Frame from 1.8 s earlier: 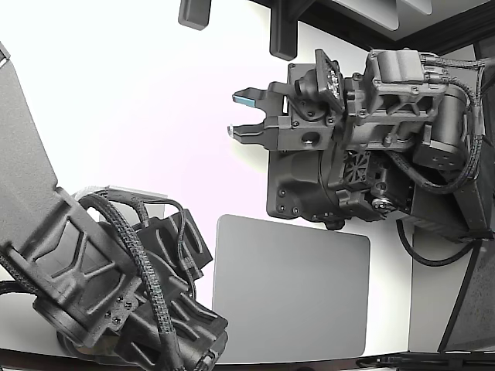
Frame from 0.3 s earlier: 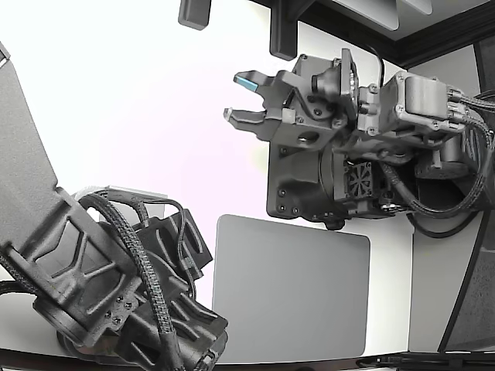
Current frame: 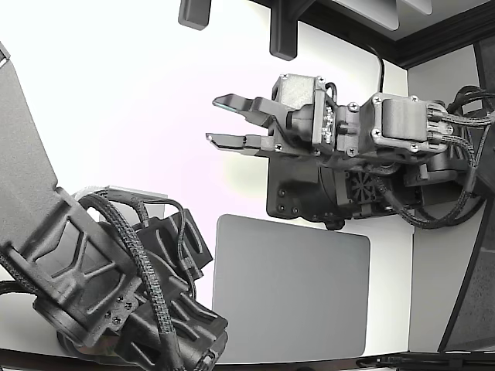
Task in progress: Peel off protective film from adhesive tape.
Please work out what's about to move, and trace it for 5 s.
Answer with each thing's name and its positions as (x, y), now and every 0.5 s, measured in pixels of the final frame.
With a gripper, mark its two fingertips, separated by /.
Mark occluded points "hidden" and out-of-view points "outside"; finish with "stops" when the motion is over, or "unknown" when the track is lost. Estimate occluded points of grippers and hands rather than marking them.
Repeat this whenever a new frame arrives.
right gripper: (213, 103)/(207, 137) (217, 133)/(218, 141) (203, 147)/(206, 155) (193, 166)/(196, 172) (183, 176)/(187, 182) (177, 181)/(181, 187) (174, 183)/(179, 189) stops

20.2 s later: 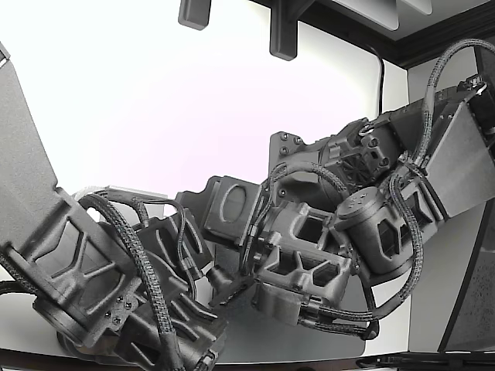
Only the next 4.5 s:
right gripper: (175, 199)/(179, 205) (174, 200)/(179, 205) (174, 200)/(179, 205) (174, 200)/(179, 205) (175, 199)/(180, 205) (176, 199)/(180, 204) (188, 189)/(192, 197) (227, 130)/(225, 151) (230, 115)/(227, 142) (234, 100)/(229, 132)

